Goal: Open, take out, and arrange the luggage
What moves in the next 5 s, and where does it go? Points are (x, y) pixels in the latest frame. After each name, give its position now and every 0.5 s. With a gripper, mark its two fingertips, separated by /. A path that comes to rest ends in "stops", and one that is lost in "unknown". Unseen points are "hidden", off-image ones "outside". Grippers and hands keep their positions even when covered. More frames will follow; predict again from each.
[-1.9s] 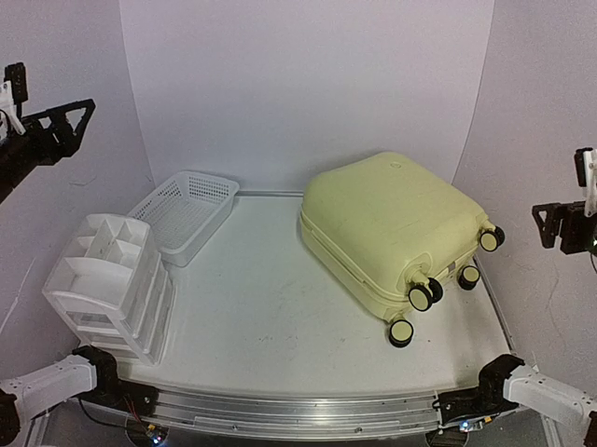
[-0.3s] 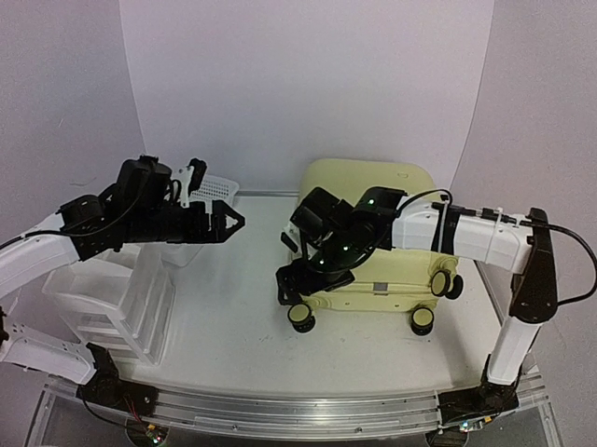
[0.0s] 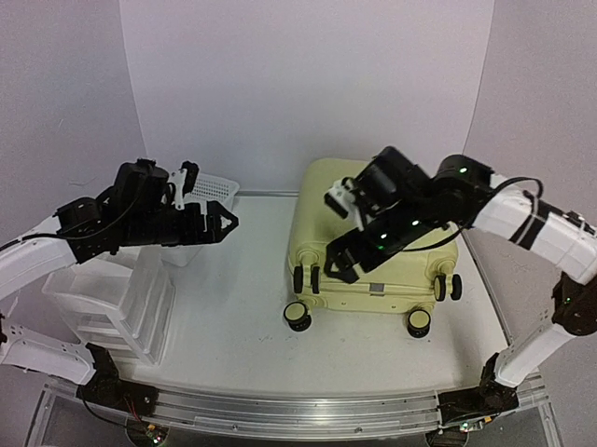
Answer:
pale yellow suitcase: (372, 237) (372, 237) (357, 234) (344, 232) (340, 232) (340, 232) (342, 234) (354, 241) (341, 242) stops
robot's left gripper: (202, 227)/(237, 223) (284, 263)/(319, 267) (280, 267)/(309, 272) (204, 234)/(241, 239) (245, 223)/(281, 226) (290, 269)/(326, 275) (268, 250)/(300, 246) (279, 208)/(310, 205) (273, 199)/(304, 198) (261, 248)/(294, 259) (249, 270)/(283, 277)
robot's right gripper: (327, 270)/(363, 250) (442, 274)/(479, 269) (411, 299)/(436, 295) (323, 294)/(358, 280) (413, 179)/(440, 198) (414, 157)/(430, 179) (409, 166)/(419, 186) (426, 205)/(447, 221) (415, 243)/(440, 259) (407, 275)/(436, 279) (395, 297)/(427, 293)

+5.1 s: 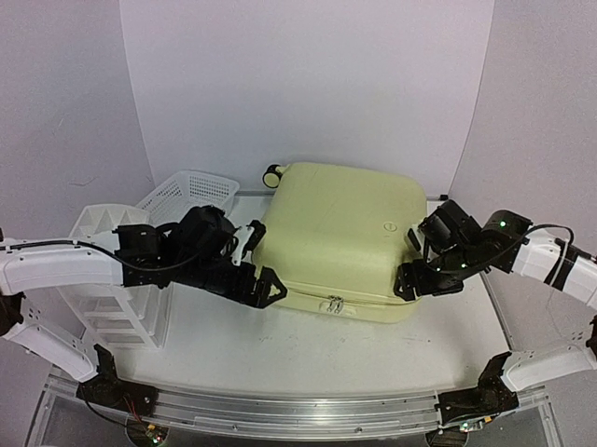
robot's left gripper: (252, 285)/(285, 294) (310, 318)/(332, 330) (326, 300)/(340, 305) (326, 299)/(335, 302) (324, 297)/(336, 302) (327, 302)/(327, 302) (326, 302)/(327, 302) (325, 303)/(325, 303) (321, 302)/(321, 302) (321, 302)/(322, 302) (316, 301)/(317, 301)
robot's right gripper: (396, 290)/(428, 286) (388, 298)/(414, 298) (390, 305)/(414, 305) (392, 305)/(416, 305) (393, 305)/(417, 305) (396, 307)/(420, 305) (390, 318)/(415, 310) (345, 314)/(366, 306) (335, 305)/(348, 303) stops

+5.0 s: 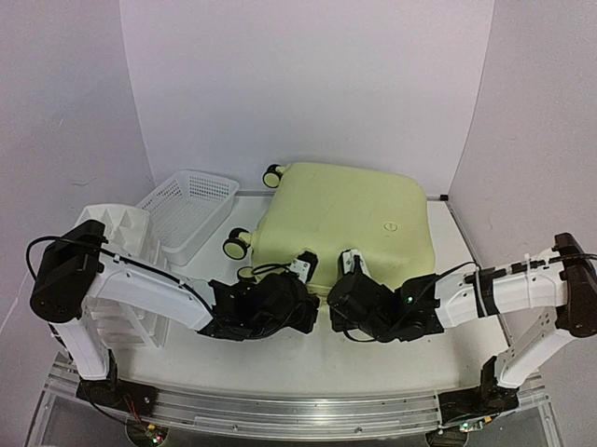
pale yellow suitcase: (340, 242) (335, 241) (340, 241) (349, 241) (355, 241) (360, 241) (367, 240) (370, 240) (366, 240) stops
robot's left gripper: (313, 300)/(314, 301) (255, 282)/(256, 283) (254, 283)/(255, 283) (295, 304)/(296, 304) (291, 302)/(292, 302) (297, 304)/(298, 304) (310, 306)/(310, 306) (315, 307)/(315, 307) (305, 303)/(305, 303) (292, 296)/(292, 297) (286, 293)/(287, 293)
robot's right gripper: (336, 301)/(346, 300) (358, 311)/(389, 299) (311, 272)/(350, 248) (319, 259)/(350, 235) (290, 259)/(309, 229) (271, 252)/(279, 220) (273, 275)/(275, 243) (274, 275)/(273, 255) (269, 269)/(270, 248) (267, 265)/(269, 247) (275, 269)/(273, 251)

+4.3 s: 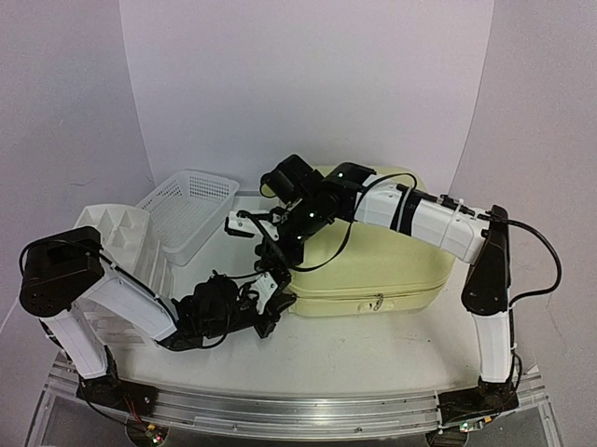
pale yellow suitcase: (362, 240) (365, 241) (367, 241) (371, 241) (375, 243) (377, 246) (384, 250) (393, 250) (398, 250) (396, 252) (375, 258)
robot's left gripper: (292, 297)/(293, 297) (286, 294)/(287, 294) (287, 292)/(287, 292) (290, 287)/(290, 287) (289, 285)/(290, 285) (291, 255)/(291, 255) (282, 236)/(282, 237) (294, 225)/(294, 225) (297, 215)/(302, 217) (247, 139)/(264, 143) (208, 212)/(220, 223)
robot's right gripper: (265, 265)/(268, 246) (272, 267)/(271, 249) (279, 271)/(275, 253) (287, 273)/(283, 256) (296, 280)/(291, 263) (323, 297)/(317, 280) (370, 320)/(363, 300) (390, 323)/(382, 301) (387, 319)/(380, 298) (345, 301)/(344, 282) (261, 242)/(278, 222)

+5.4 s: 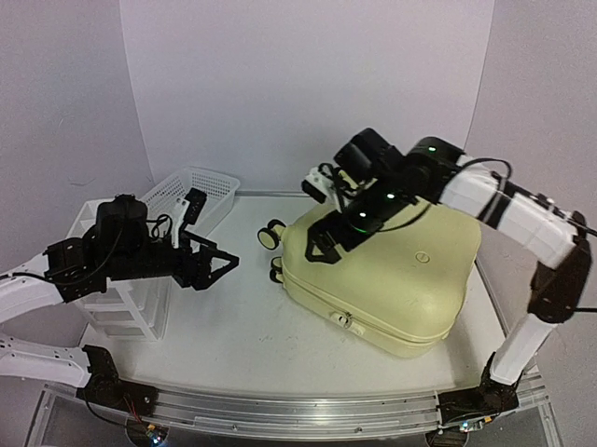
pale yellow suitcase: (375, 258) (375, 258) (368, 252) (355, 242) (358, 239) stops
robot's left gripper: (215, 246)/(236, 260) (256, 204)/(283, 221) (297, 214)/(317, 226) (275, 225)/(295, 235) (278, 243)/(298, 256) (266, 245)/(285, 270) (267, 248)/(288, 268) (268, 251)/(289, 270) (267, 249)/(287, 268) stops
robot's right gripper: (306, 257)/(338, 237) (420, 307)/(455, 294) (448, 307)/(485, 305) (418, 257)/(447, 278) (427, 253)/(462, 252) (367, 317)/(399, 301) (357, 297)/(376, 295) (364, 296)/(374, 295) (366, 297)/(382, 298) (357, 290)/(370, 291) (353, 294)/(367, 294)

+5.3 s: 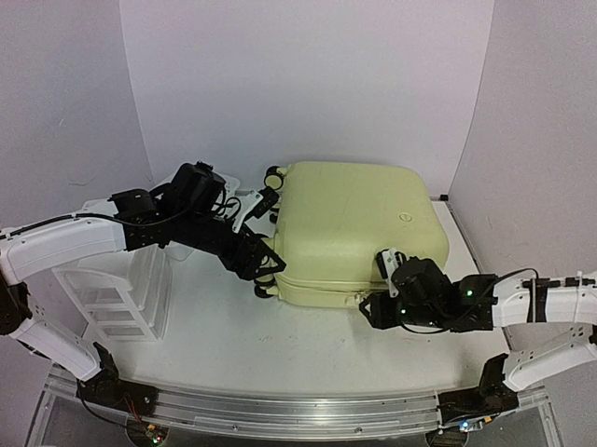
pale yellow suitcase: (356, 235) (356, 235) (356, 235) (356, 235) (356, 235) (356, 235) (358, 236) (362, 240) (355, 239) (338, 231) (334, 229)
robot's left gripper: (263, 247)/(284, 267) (262, 247)/(282, 267) (258, 246)/(278, 267) (256, 244)/(276, 265) (256, 244)/(276, 265) (253, 242)/(275, 263) (258, 238)/(283, 261) (264, 259)/(277, 275) (255, 256)/(270, 271) (234, 240)/(248, 254) (233, 241)/(246, 256)
robot's right gripper: (361, 307)/(376, 304) (348, 299)/(367, 294) (353, 292)/(371, 289) (357, 299)/(374, 297) (365, 294)/(366, 294) (366, 294)/(366, 294) (381, 299)/(381, 299) (396, 306)/(396, 306) (404, 306)/(404, 306) (399, 295)/(399, 295) (402, 284)/(402, 284)

